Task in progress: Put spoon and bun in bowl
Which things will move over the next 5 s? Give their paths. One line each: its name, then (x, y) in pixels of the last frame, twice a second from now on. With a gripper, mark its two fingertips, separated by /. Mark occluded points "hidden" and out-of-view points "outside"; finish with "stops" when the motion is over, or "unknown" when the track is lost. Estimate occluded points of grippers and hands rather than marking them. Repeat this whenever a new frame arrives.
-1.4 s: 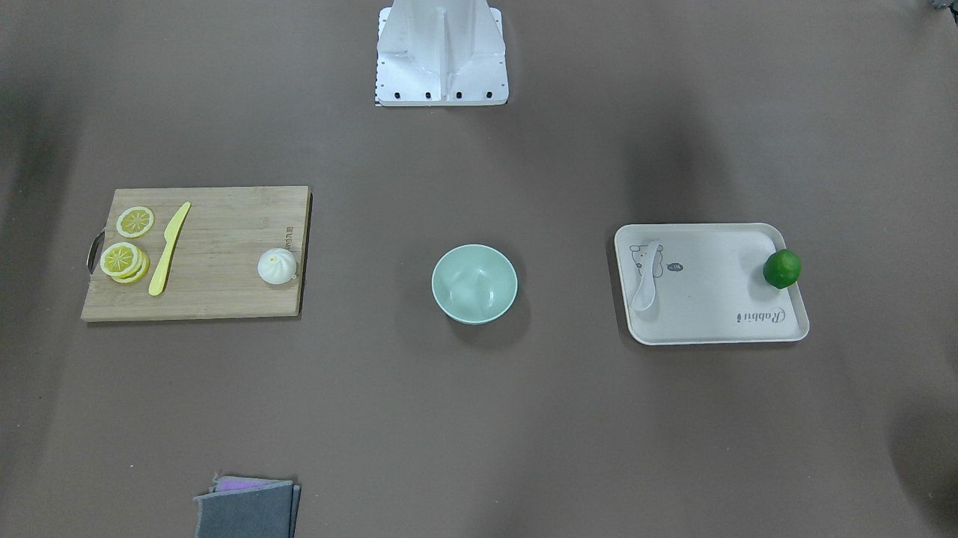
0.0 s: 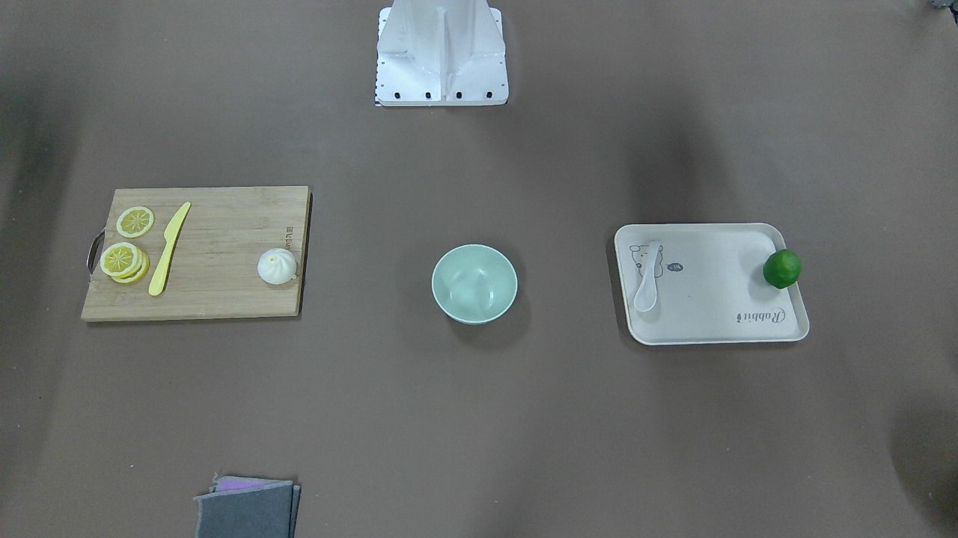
robot's left gripper: outside outside outside outside outside outside outside/(926, 226) (851, 265)/(790, 255) (732, 303)/(677, 279) (689, 307)/(636, 283) (679, 295)/(630, 271)

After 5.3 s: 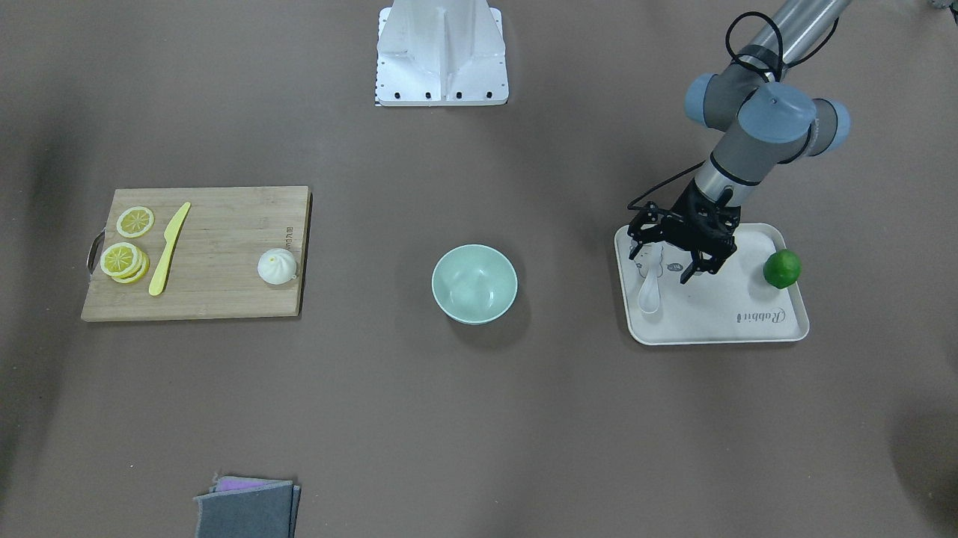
white ceramic spoon: (650, 281) (650, 281) (650, 281) (650, 281) (650, 281) (649, 281) (651, 282) (645, 284) (610, 284) (581, 284) (561, 284)
robot's left gripper: (677, 280)/(631, 257) (679, 267)/(641, 249) (660, 263)/(637, 251) (657, 266)/(633, 254) (655, 269)/(632, 258) (655, 274)/(633, 263) (651, 274)/(642, 269) (655, 277)/(646, 272) (610, 272)/(601, 268) (582, 273)/(572, 268) (564, 273)/(555, 268)
robot's right gripper: outside outside outside outside outside outside (2, 252)/outside (19, 251)/outside (95, 256)/(34, 272) (170, 269)/(110, 280) (239, 263)/(182, 273)

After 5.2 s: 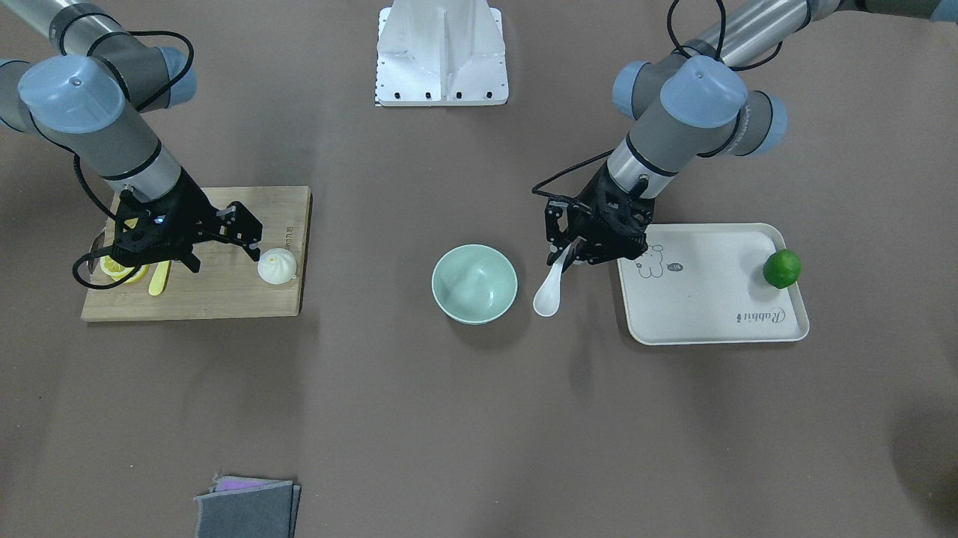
white ceramic spoon: (554, 284) (546, 283) (540, 282) (535, 281) (515, 280) (495, 280) (481, 279) stops
white steamed bun: (277, 266) (277, 266) (277, 267) (276, 271) (279, 275) (282, 278) (288, 280) (350, 275) (409, 280) (467, 285) (479, 290)
robot's left gripper: (556, 272)/(547, 267) (544, 271)/(535, 266) (542, 270)/(533, 265) (539, 269)/(530, 264) (508, 259)/(499, 254) (492, 256)/(483, 251) (512, 274)/(470, 251) (621, 303)/(566, 274) (790, 316)/(726, 288) (852, 302)/(784, 278) (861, 297)/(793, 274)
robot's right gripper: (256, 261)/(200, 271) (291, 256)/(237, 264) (301, 260)/(254, 265) (279, 271)/(270, 272) (277, 280)/(271, 281) (281, 281)/(277, 282) (288, 280)/(285, 281) (349, 275)/(345, 276) (430, 285)/(426, 286) (487, 288)/(483, 289) (511, 282)/(475, 290)

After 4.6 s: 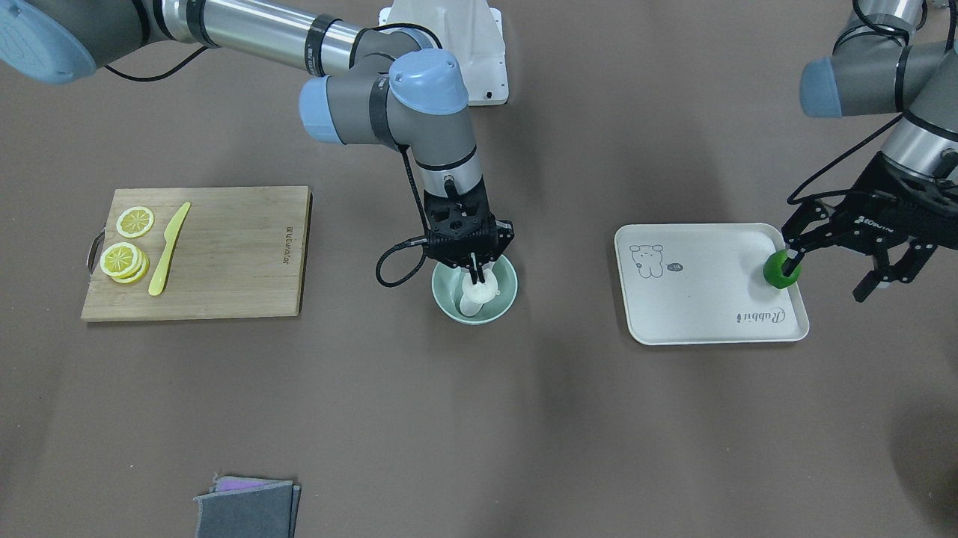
robot's left gripper: (856, 299)/(788, 275) (864, 296)/(796, 274) (892, 287)/(825, 270) outside/(898, 247) outside outside outside outside outside outside outside
robot's right gripper: (492, 288)/(487, 289) (501, 278)/(455, 290) (344, 289)/(281, 312) (177, 331)/(99, 350) outside outside outside stops

